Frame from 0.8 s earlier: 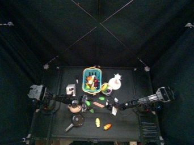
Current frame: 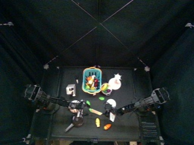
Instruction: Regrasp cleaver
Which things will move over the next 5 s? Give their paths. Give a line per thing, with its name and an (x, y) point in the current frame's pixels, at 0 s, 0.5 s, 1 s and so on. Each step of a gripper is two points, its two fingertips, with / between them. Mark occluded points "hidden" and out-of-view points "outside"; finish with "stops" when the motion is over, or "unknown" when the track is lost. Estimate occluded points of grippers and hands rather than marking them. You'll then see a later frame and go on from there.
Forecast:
toy cleaver: (98, 113) (98, 112) (99, 113) (100, 114) (100, 114) (99, 115) (98, 115) (98, 114) (97, 114) (97, 116) (97, 118)
robot's left gripper: (91, 107)/(90, 114) (91, 110)/(89, 117) (91, 110)/(89, 117) (91, 109)/(89, 116) (91, 109)/(89, 116) (90, 109)/(88, 117) (91, 110)/(88, 118) (92, 111)/(90, 117) (92, 112)/(91, 117) (92, 114)/(92, 116) (92, 118)/(92, 120)
robot's right gripper: (104, 116)/(104, 114) (104, 115)/(104, 113) (105, 117)/(105, 115) (105, 119)/(106, 117) (108, 120)/(109, 118) (106, 117)/(107, 116) (105, 117)/(105, 115) (104, 115)/(104, 114) (104, 115)/(104, 113) (104, 116)/(104, 114) (104, 120)/(104, 118)

